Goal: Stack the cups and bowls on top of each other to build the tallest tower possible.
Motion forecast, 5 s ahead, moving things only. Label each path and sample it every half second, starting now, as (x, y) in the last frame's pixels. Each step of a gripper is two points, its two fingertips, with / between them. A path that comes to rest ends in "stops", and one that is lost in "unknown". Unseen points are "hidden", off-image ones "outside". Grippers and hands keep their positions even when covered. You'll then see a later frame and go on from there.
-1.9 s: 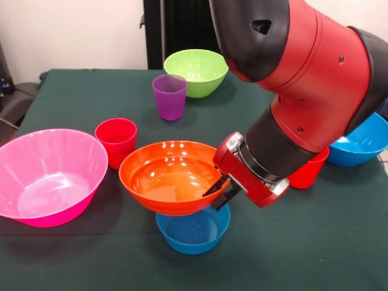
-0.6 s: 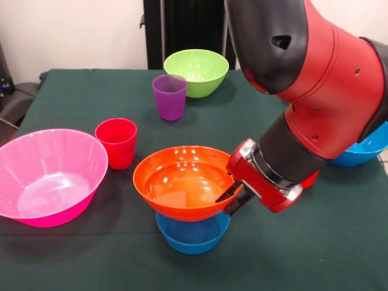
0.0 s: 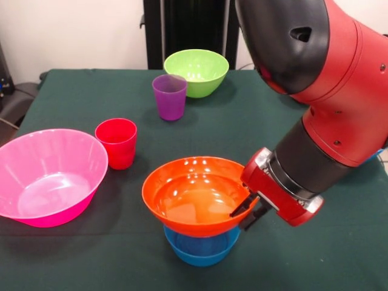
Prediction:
orange bowl: (200, 196) (202, 200) (200, 201) (199, 201) (200, 202) (202, 200) (204, 196) (208, 194) (214, 194) (218, 194) (206, 197)
gripper: (238, 223)/(238, 223) (241, 230)/(241, 230) (239, 230)/(239, 230) (239, 229)/(239, 229) (239, 231)/(239, 231) (239, 228)/(239, 228) (239, 227)/(239, 227) (241, 226)/(241, 226) (251, 225)/(251, 225) (254, 227)/(254, 227) (243, 229)/(243, 229)

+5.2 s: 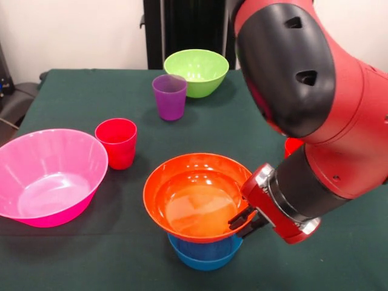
orange bowl: (201, 198) (201, 201) (210, 207) (220, 212) (223, 218) (224, 221) (224, 221) (224, 220) (225, 220) (225, 218) (224, 217)
small translucent blue bowl: (206, 240) (206, 240) (212, 243) (220, 247) (221, 249) (221, 249) (220, 249) (220, 248) (221, 248) (222, 246) (222, 245)
gripper: (236, 232)/(236, 232) (237, 236)/(237, 236) (252, 242)/(252, 242) (260, 249)/(260, 249) (264, 251)/(263, 251) (280, 271)/(260, 249) (276, 275)/(256, 253) (276, 275)/(256, 253) (275, 271)/(255, 250) (274, 262)/(255, 241) (272, 255)/(253, 234)

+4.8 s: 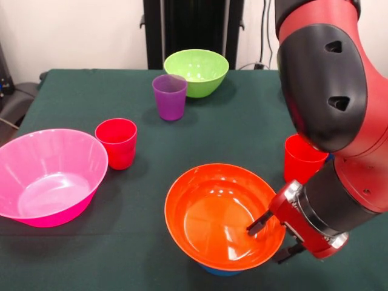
orange bowl: (225, 217) (224, 217) (215, 213) (205, 208) (199, 204) (199, 204) (199, 202) (191, 195) (180, 189) (183, 190) (190, 192)
small translucent blue bowl: (222, 245) (222, 244) (219, 243) (212, 241) (207, 238) (206, 238) (207, 235) (203, 226) (195, 218) (197, 219) (202, 222)
gripper: (273, 258)/(254, 237) (268, 253)/(249, 231) (253, 251)/(234, 229) (240, 252)/(221, 230) (231, 249)/(212, 227) (230, 249)/(211, 227) (233, 245)/(214, 223) (233, 227)/(214, 206) (221, 214)/(203, 193) (225, 216)/(207, 195) (233, 219)/(215, 199)

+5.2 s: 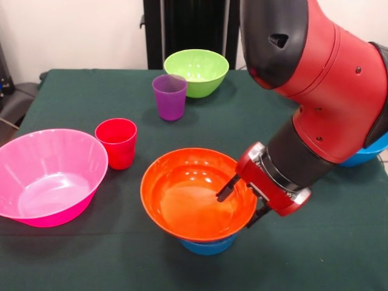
gripper: (241, 222)/(223, 203) (258, 225)/(239, 206) (271, 228)/(251, 210) (272, 228)/(252, 210) (269, 228)/(248, 209) (265, 228)/(245, 209) (260, 228)/(241, 210) stops

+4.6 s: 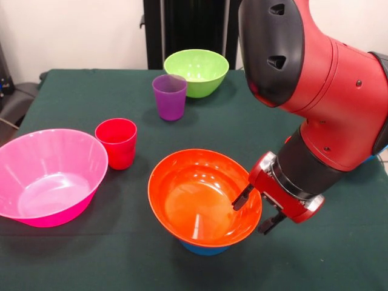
gripper: (258, 229)/(239, 211) (258, 229)/(239, 211) (259, 229)/(239, 211) (259, 229)/(240, 211) (261, 229)/(241, 211) (261, 229)/(242, 211) (252, 219)/(250, 217) (253, 217)/(252, 217) (252, 217)/(252, 217) (262, 228)/(242, 210) (261, 229)/(241, 211)

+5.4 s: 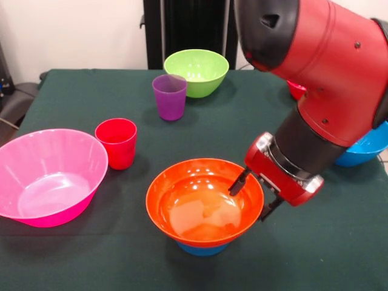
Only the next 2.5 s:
gripper: (256, 217)/(236, 198) (256, 194)/(236, 176) (246, 178)/(226, 163) (265, 178)/(243, 164) (277, 164)/(255, 151) (228, 118)/(205, 110)

